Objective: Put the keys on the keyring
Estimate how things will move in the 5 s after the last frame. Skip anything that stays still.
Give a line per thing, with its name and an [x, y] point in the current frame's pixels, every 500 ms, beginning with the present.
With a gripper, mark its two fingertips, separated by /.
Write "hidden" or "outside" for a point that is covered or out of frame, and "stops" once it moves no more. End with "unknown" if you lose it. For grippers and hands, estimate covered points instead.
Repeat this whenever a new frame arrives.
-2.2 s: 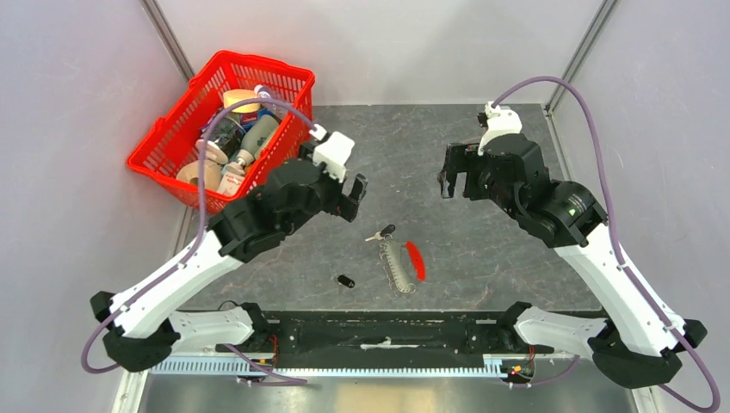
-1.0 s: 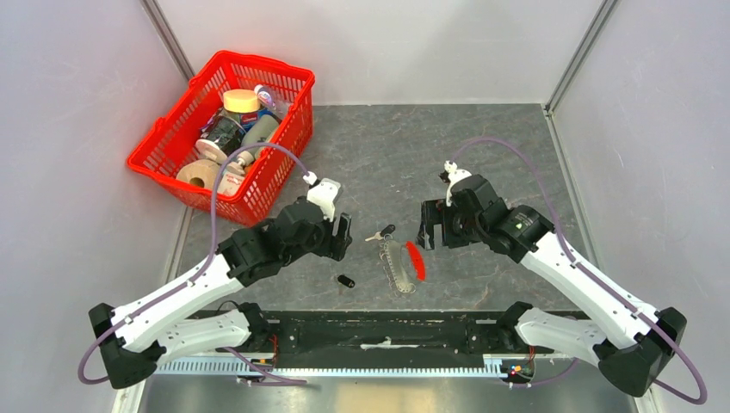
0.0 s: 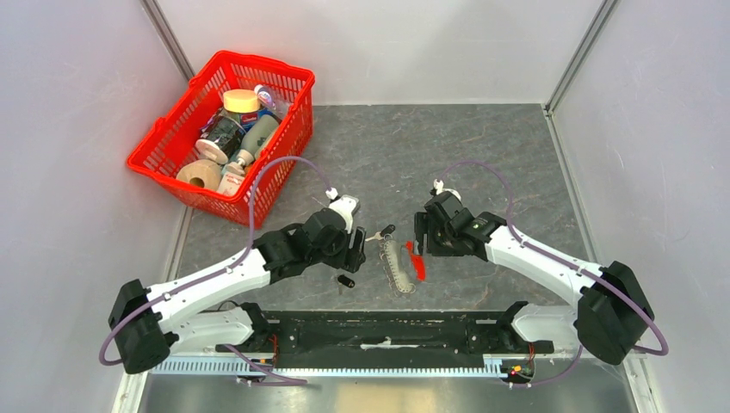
robot's left gripper: [343, 249]/[364, 258] [367, 258]/[385, 268] [369, 258]/[387, 268] [372, 259]/[389, 268] [370, 253]/[383, 259] [358, 245]/[367, 249] [353, 248]/[364, 252] stops
robot's right gripper: [414, 250]/[440, 251] [412, 265]/[434, 264] [415, 282]/[430, 281] [412, 280]/[426, 280] [393, 249]/[405, 250] [385, 242]/[396, 243] [377, 239]/[391, 241] [373, 237]/[385, 238] [372, 235]/[384, 236] [373, 240]/[383, 240] [374, 241]/[383, 240]

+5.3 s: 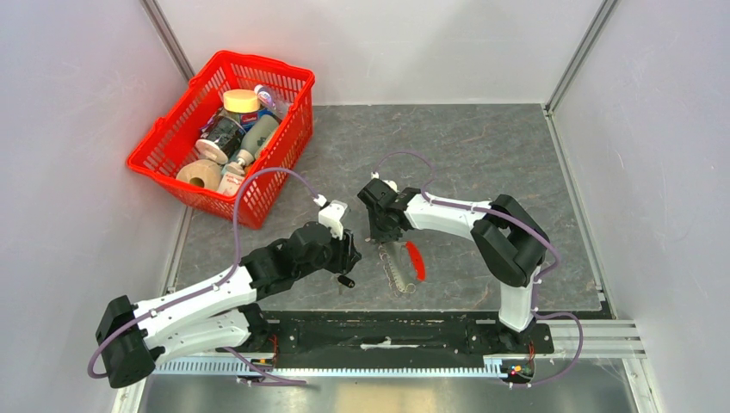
metal keyring holder with red handle: [401, 266] [401, 266] [401, 266] [395, 259] [389, 255] [393, 276] [391, 277] [390, 284] [388, 266] [386, 273] [390, 254]
silver key with black head: [382, 233] [382, 233] [382, 233] [383, 233] [383, 234] hidden [386, 273] hidden hidden hidden hidden
robot's left gripper: [349, 250]/[360, 255] [348, 250]/[360, 254] [348, 249]/[359, 254] [345, 247]/[356, 252] [346, 244]/[356, 250] [343, 247]/[350, 256] [352, 252]/[355, 264] [368, 259]/[367, 272] [374, 270]/[368, 281] [384, 267]/[378, 277] [378, 257]/[375, 267]
robot's right gripper: [376, 241]/[382, 241] [378, 242]/[382, 242] [380, 242]/[380, 242] [383, 230]/[383, 230] [386, 232]/[386, 232] [387, 249]/[387, 249] [392, 267]/[392, 267] [397, 271]/[397, 271] [391, 253]/[391, 253] [388, 247]/[388, 247] [392, 230]/[392, 230]

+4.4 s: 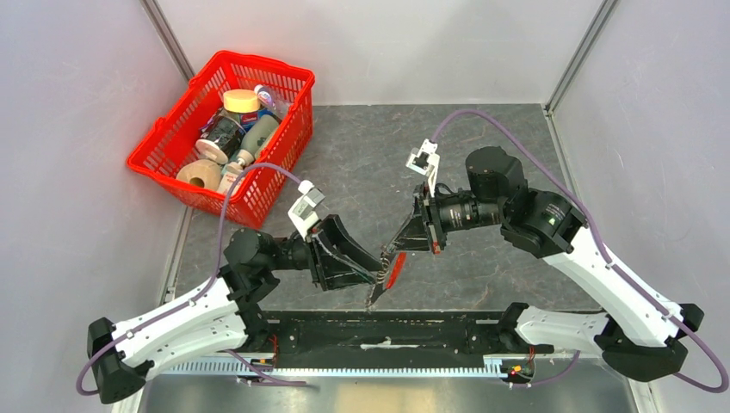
metal keyring holder with red handle: [386, 275] [390, 256] [390, 230] [389, 226] [382, 226] [371, 225] stops
robot's left gripper: [382, 267]/[376, 278] [380, 262]/[377, 272] [378, 244]/[381, 251] [371, 230]/[378, 237] [365, 215]/[372, 222] [363, 209]/[374, 221] [366, 205]/[376, 217] [365, 205]/[371, 213] [359, 206]/[365, 213] stops
robot's right gripper: [388, 247]/[388, 247] [391, 234]/[391, 234] [391, 213]/[391, 213] [388, 207]/[388, 207] [381, 206]/[381, 206] [372, 202]/[372, 202] [369, 203]/[369, 203] [367, 202]/[367, 202] stops

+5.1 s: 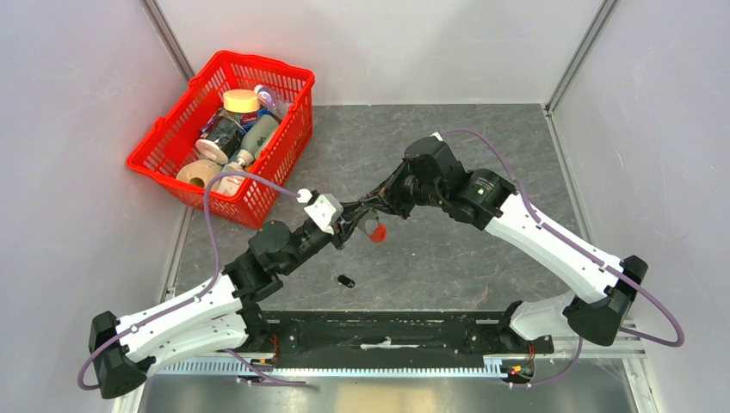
metal keyring holder with red handle: [371, 225] [369, 222] [366, 222] [363, 222] [359, 221] [355, 231] [351, 250] [348, 269] [351, 273] [355, 276] [351, 279]
robot's left gripper: [364, 203]/[367, 207] [364, 201]/[364, 202] [360, 199]/[360, 199] [355, 199]/[355, 199] [350, 197]/[350, 197] [348, 208]/[348, 208] [345, 232]/[345, 232] [338, 245]/[338, 245] [345, 243]/[345, 243] [350, 252]/[350, 252] [347, 256]/[347, 256]
robot's right gripper: [362, 201]/[362, 201] [361, 199]/[361, 199] [358, 196]/[358, 196] [354, 196]/[355, 198] [358, 203]/[360, 205] [368, 205]/[374, 208] [378, 218]/[381, 211] [364, 224]/[362, 214] [358, 232]/[354, 220] [362, 241]/[357, 226] [361, 253]/[356, 242]

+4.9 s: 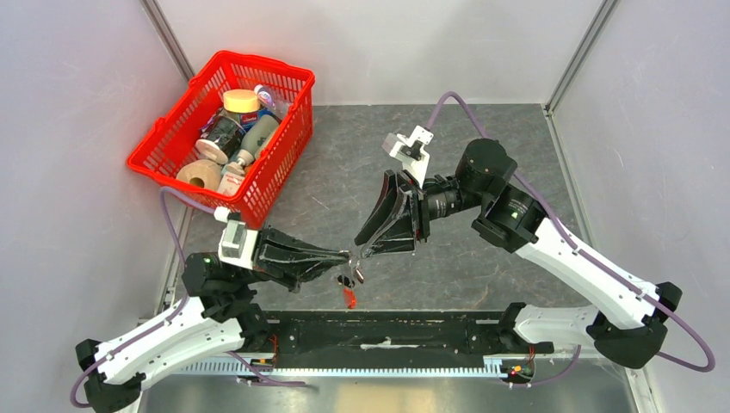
metal keyring holder with red handle: [350, 280] [355, 278] [355, 273] [355, 270] [344, 273] [345, 272] [350, 271] [347, 271] [346, 274] [350, 284] [366, 300]
silver key with black head: [358, 273] [358, 272] [354, 270] [352, 267] [348, 274] [349, 275] [352, 275] [350, 275] [350, 277] [358, 287] [371, 299]
robot's left gripper: [347, 256]/[347, 256] [345, 256]/[345, 256] [345, 251]/[345, 251] [343, 247]/[343, 247] [338, 247]/[338, 247] [339, 248]/[339, 248] [341, 247]/[341, 247] [339, 248]/[339, 248] [339, 248]/[339, 248] [333, 247]/[331, 257] [347, 247]/[346, 258]
robot's right gripper: [362, 253]/[356, 242] [361, 259]/[355, 251] [362, 268]/[356, 261] [363, 278]/[356, 269] [362, 263]/[356, 250] [353, 255]/[348, 242] [345, 252]/[342, 242] [340, 247]/[340, 244] [340, 247]/[340, 247] [352, 258]/[352, 258] [363, 275]/[363, 275]

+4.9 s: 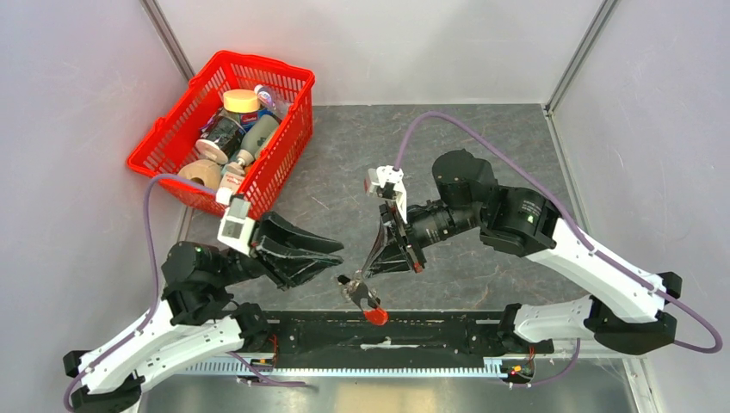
metal keyring holder with red handle: [365, 299] [371, 305] [364, 302] [358, 300] [360, 305] [358, 302] [356, 296] [355, 292] [353, 295] [350, 298] [352, 289]
silver key with black head: [371, 298] [374, 304] [365, 304] [362, 301] [361, 305] [361, 305] [359, 300] [359, 294] [356, 298] [353, 304] [362, 289]
robot's left gripper: [344, 245]/[343, 256] [359, 268]/[358, 278] [362, 273]/[360, 283] [362, 279]/[362, 279] [363, 280]/[363, 280] [357, 280]/[357, 280] [353, 270]/[353, 270] [350, 266]/[350, 266] [351, 268]/[351, 268] [351, 272]/[351, 272] [353, 262]/[353, 262]
robot's right gripper: [363, 274]/[363, 274] [369, 280]/[369, 280] [364, 278]/[364, 278] [364, 278]/[364, 278] [364, 278]/[364, 278] [369, 279]/[368, 268] [359, 277]/[358, 267] [359, 273]/[358, 262] [382, 275]/[378, 246] [386, 272]/[380, 243] [372, 266]/[367, 244]

